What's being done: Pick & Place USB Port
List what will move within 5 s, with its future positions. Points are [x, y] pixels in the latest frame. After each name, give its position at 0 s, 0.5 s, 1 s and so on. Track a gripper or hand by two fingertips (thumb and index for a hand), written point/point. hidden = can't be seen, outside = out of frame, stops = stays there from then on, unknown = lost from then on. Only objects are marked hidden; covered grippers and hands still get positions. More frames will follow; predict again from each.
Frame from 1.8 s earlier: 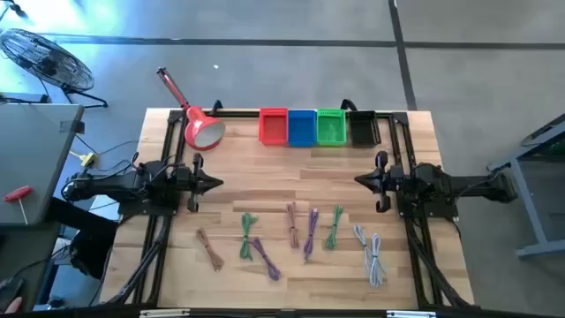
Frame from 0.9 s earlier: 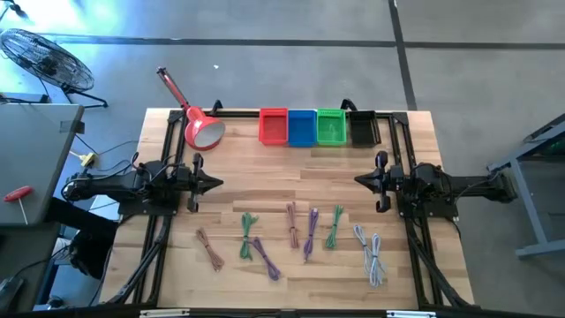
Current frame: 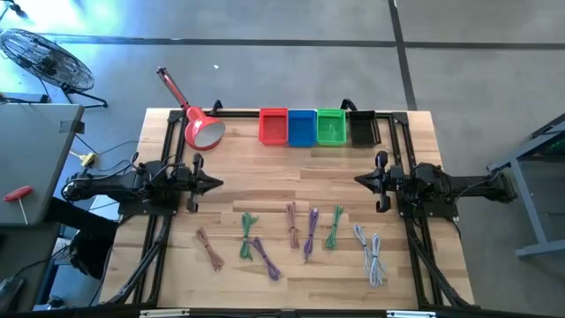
robot's left gripper: [224, 185]/[224, 185] [224, 179]/[224, 179] [224, 176]/[224, 176] [223, 168]/[224, 177] [223, 166]/[225, 178] [224, 170]/[226, 181] [225, 176]/[225, 187] [225, 177]/[225, 189] stops
robot's right gripper: [354, 179]/[354, 179] [358, 171]/[358, 171] [369, 156]/[369, 154] [360, 157]/[362, 146] [361, 178]/[366, 170] [369, 198]/[378, 194] [372, 224]/[381, 220] [377, 236]/[387, 233] [377, 236]/[387, 233] [377, 240]/[387, 238] [375, 246]/[385, 244]

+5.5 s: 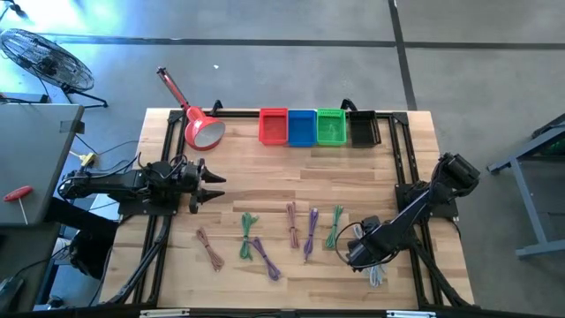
light blue USB cable: [375, 260] [375, 260] [375, 260] [375, 254] [373, 246] [360, 219] [316, 195] [299, 197] [294, 192] [290, 186] [290, 186]
robot's left gripper: [226, 182]/[224, 193] [226, 182]/[224, 193] [226, 182]/[224, 194] [226, 184]/[224, 195] [226, 181]/[224, 192] [223, 174]/[220, 184] [245, 169]/[245, 181] [264, 172]/[263, 187] [271, 174]/[269, 190] [284, 174]/[282, 189] [289, 170]/[289, 182]
robot's right gripper: [375, 248]/[385, 245] [374, 247]/[384, 245] [376, 248]/[384, 245] [379, 239]/[380, 239] [382, 232]/[382, 232] [352, 204]/[352, 204] [307, 186]/[307, 186] [293, 197]/[293, 197] [290, 190]/[290, 190] [286, 185]/[286, 185] [286, 185]/[286, 185]

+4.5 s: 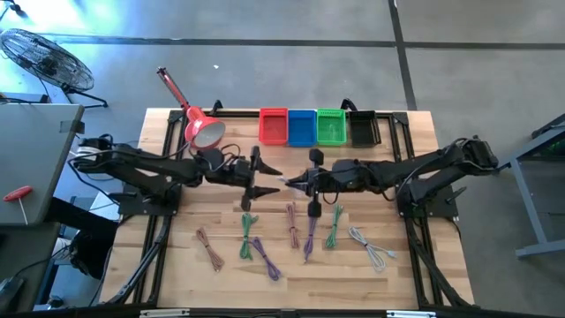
light blue USB cable: [290, 186] [290, 186] [290, 184] [284, 174] [293, 147] [303, 122] [299, 125] [294, 128] stops
robot's left gripper: [284, 174]/[282, 189] [289, 170]/[289, 182] [289, 174]/[289, 174] [287, 170]/[287, 171] [289, 130]/[289, 130] [305, 108]/[305, 108] [301, 107]/[302, 107] [299, 113]/[300, 114] [298, 115]/[299, 116] [297, 114]/[301, 119] [299, 112]/[304, 119]
robot's right gripper: [286, 185]/[286, 185] [286, 185]/[286, 185] [287, 184]/[287, 181] [294, 177]/[297, 167] [311, 160]/[317, 151] [312, 165]/[318, 156] stops

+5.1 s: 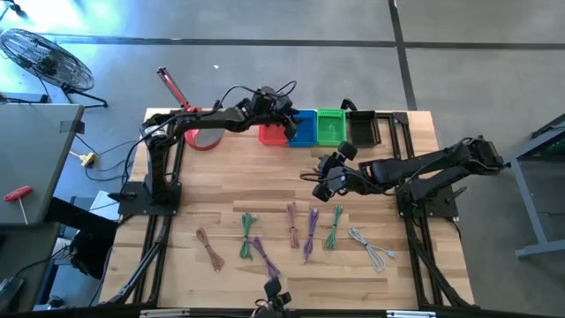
operator's hand: [260, 316]/[259, 308] outside outside [227, 315]/[223, 306] [225, 316]/[221, 306] [231, 314]/[228, 302] [239, 312]/[238, 300] [241, 311]/[241, 298] [240, 310]/[240, 296] [239, 309]/[242, 293] [240, 309]/[245, 294]
robot's left gripper: [300, 112]/[304, 119] [302, 111]/[306, 118] [305, 115]/[308, 122] [271, 111]/[276, 120] [258, 113]/[262, 122] [263, 119]/[266, 128] [273, 118]/[276, 126] [274, 115]/[278, 124] [275, 117]/[279, 125] [276, 116]/[280, 124] [282, 114]/[284, 119]

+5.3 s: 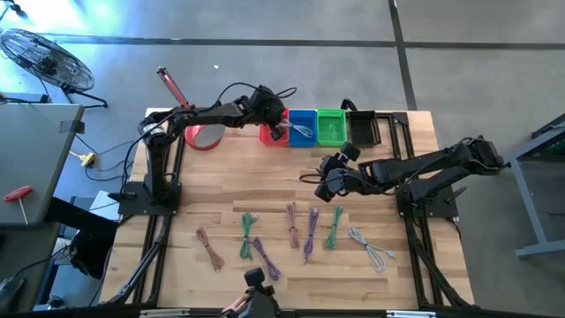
robot's left gripper: [283, 116]/[283, 117] [272, 111]/[272, 111] [271, 116]/[271, 116] [276, 120]/[276, 120] [285, 121]/[285, 121] [298, 129]/[298, 129] [287, 149]/[287, 149] [261, 176]/[261, 176] [237, 183]/[237, 183] stops
robot's right gripper: [317, 169]/[323, 161] [318, 170]/[323, 161] [318, 169]/[323, 161] [318, 170]/[323, 161] [318, 170]/[324, 161] [319, 169]/[324, 161] [319, 175]/[324, 166] [317, 193]/[320, 184] [334, 214]/[339, 207] [336, 230]/[344, 225] [332, 232]/[338, 228]

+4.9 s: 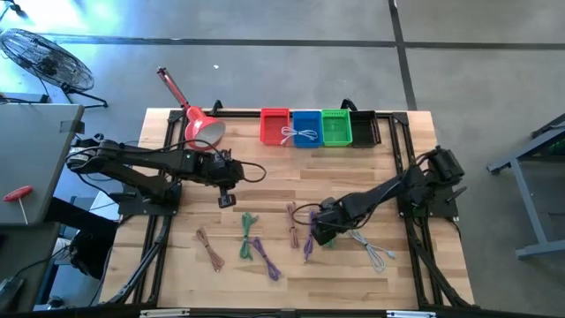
green USB cable: [333, 228] [328, 210] [329, 157] [336, 120] [332, 124] stops
robot's right gripper: [331, 234]/[338, 229] [332, 213]/[333, 212] [332, 157]/[332, 157] [337, 127]/[338, 127] [333, 125]/[333, 125] [329, 130]/[333, 128] [320, 129]/[326, 125] [330, 169]/[331, 161] [348, 207]/[352, 199] [353, 229]/[358, 221] [360, 242]/[366, 234]

